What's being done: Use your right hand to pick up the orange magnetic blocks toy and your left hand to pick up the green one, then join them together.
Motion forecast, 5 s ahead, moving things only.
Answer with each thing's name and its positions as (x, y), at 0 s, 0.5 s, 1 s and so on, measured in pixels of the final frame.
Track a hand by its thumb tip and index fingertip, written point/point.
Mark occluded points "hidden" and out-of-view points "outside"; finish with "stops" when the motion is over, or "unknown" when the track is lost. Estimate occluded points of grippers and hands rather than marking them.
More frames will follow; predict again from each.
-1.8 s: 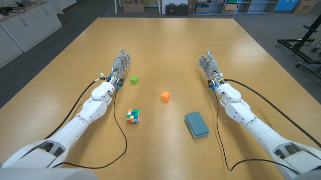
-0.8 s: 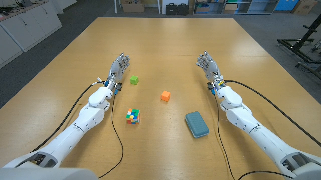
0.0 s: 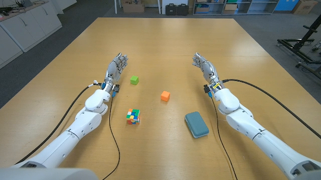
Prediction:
left robot hand: (120, 53)/(126, 55) (119, 52)/(125, 54) (119, 46)/(125, 49) (120, 41)/(125, 44) (122, 39)/(127, 43) (123, 39)/(128, 43) (124, 41)/(129, 44) (124, 41)/(130, 44) (125, 40)/(130, 43) (126, 38)/(131, 41) (126, 37)/(132, 40)
right robot hand: (196, 53)/(194, 55) (188, 56)/(189, 55) (182, 60)/(186, 56) (177, 65)/(182, 59) (172, 72)/(177, 64) (167, 77)/(173, 68) (163, 80)/(170, 70) (162, 82)/(168, 73) (162, 85)/(168, 75) (162, 87)/(167, 76) (162, 89)/(168, 78)

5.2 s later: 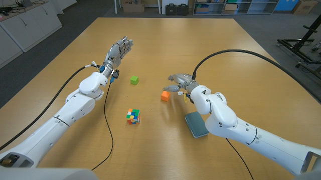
orange cube block: (166, 96) (166, 96) (166, 96) (166, 96) (166, 96) (166, 96) (166, 96) (166, 96) (172, 97) stops
right robot hand: (162, 89)/(168, 78) (164, 89)/(168, 79) (164, 90)/(169, 80) (165, 91)/(170, 80) (165, 92)/(170, 81) (164, 93)/(169, 82) (164, 95)/(170, 84) (164, 96)/(170, 85) (163, 97)/(169, 86) (165, 97)/(172, 87) (168, 97)/(174, 87)

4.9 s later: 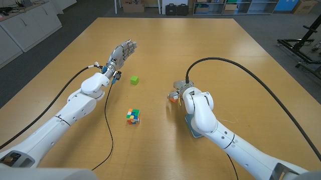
orange cube block: (174, 97) (174, 96) (174, 96) (174, 96) (174, 96) (174, 95) (174, 91) (175, 85) (176, 80) (178, 75) (179, 72)
right robot hand: (168, 97)/(174, 87) (169, 98)/(176, 89) (169, 98)/(176, 91) (169, 98)/(176, 91) (170, 97)/(176, 91) (170, 96)/(175, 89) (170, 92)/(176, 85) (171, 87)/(177, 80) (173, 82)/(180, 76) (175, 76)/(182, 71) (176, 73)/(183, 68)

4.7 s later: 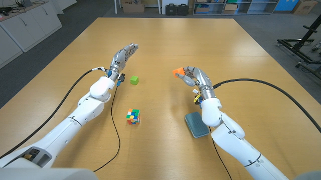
left robot hand: (133, 44)/(137, 45) (132, 46)/(134, 45) (130, 49)/(130, 45) (129, 52)/(127, 46) (129, 55)/(126, 47) (129, 59)/(128, 50) (129, 63)/(130, 54) (128, 68)/(131, 58) (127, 72)/(131, 62) (126, 75)/(131, 65) (126, 78)/(132, 69)

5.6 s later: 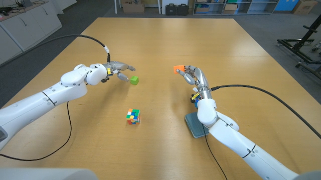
green cube block: (134, 80) (134, 80) (134, 80) (134, 80) (134, 80) (134, 80) (135, 78) (135, 76) (136, 72) (135, 68) (137, 64)
left robot hand: (128, 80)/(135, 70) (130, 82)/(136, 71) (131, 83)/(137, 74) (133, 84)/(138, 75) (133, 83)/(138, 76) (133, 82)/(138, 76) (134, 80)/(138, 75) (134, 79)/(139, 74) (135, 75)/(140, 70) (135, 71)/(139, 65) (138, 68)/(140, 60)

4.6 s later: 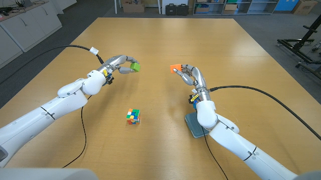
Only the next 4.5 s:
orange cube block: (176, 69) (174, 66) (173, 64) (172, 61) (171, 60) (169, 58) (167, 58) (165, 58) stops
green cube block: (135, 67) (137, 64) (139, 61) (141, 60) (143, 60) (146, 60) (148, 60) (151, 60) (153, 60) (155, 61)
left robot hand: (135, 71)/(139, 64) (139, 67)/(140, 60) (141, 66)/(141, 56) (143, 65)/(142, 55) (145, 65)/(144, 54) (147, 65)/(147, 53) (149, 64)/(150, 53) (152, 64)/(153, 53) (153, 64)/(155, 53) (156, 64)/(158, 54)
right robot hand: (174, 69)/(181, 66) (172, 67)/(180, 64) (171, 64)/(178, 61) (170, 62)/(177, 59) (169, 61)/(176, 57) (168, 59)/(174, 56) (166, 59)/(172, 55) (164, 60)/(171, 55) stops

